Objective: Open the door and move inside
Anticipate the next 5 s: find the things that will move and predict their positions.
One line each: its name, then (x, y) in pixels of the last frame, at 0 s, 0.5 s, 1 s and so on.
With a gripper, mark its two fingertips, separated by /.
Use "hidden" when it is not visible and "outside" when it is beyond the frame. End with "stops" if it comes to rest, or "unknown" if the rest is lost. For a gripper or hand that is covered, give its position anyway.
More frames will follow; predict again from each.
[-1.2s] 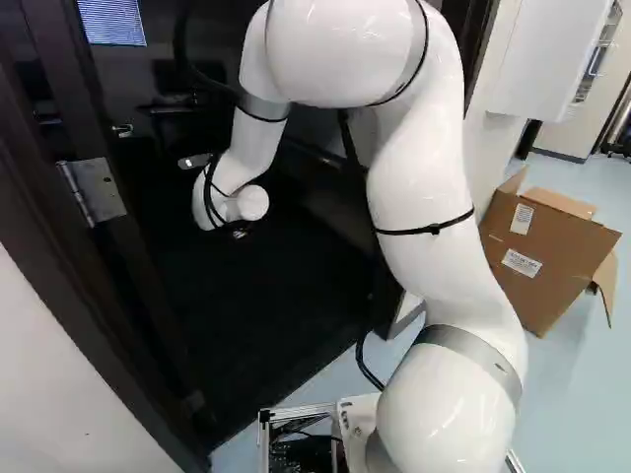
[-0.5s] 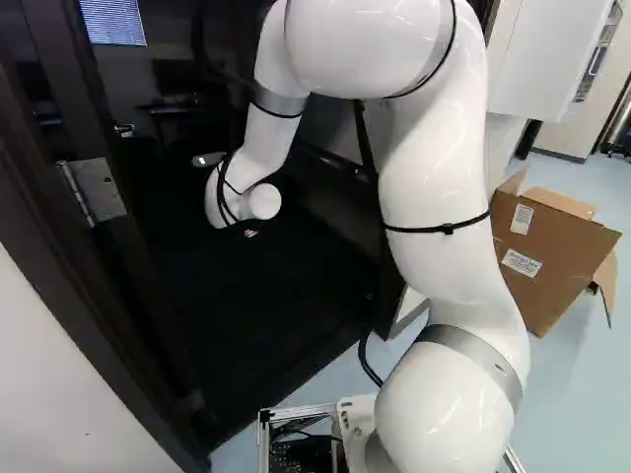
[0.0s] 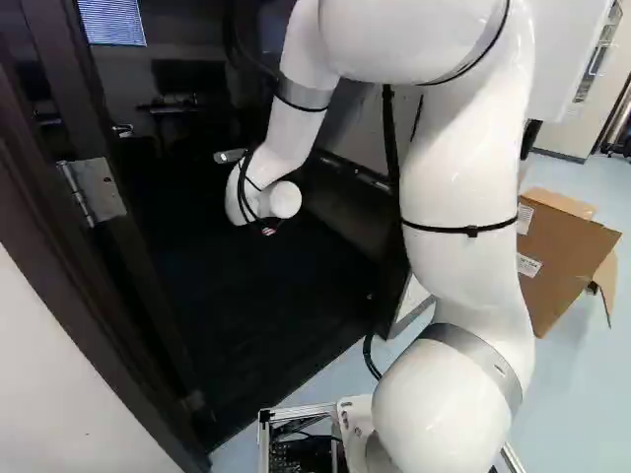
robot's right gripper: (213, 195)/(251, 186) (245, 193)/(283, 185) (282, 196)/(321, 191) (308, 205)/(349, 201) (322, 212)/(364, 209) (327, 214)/(369, 212) stops

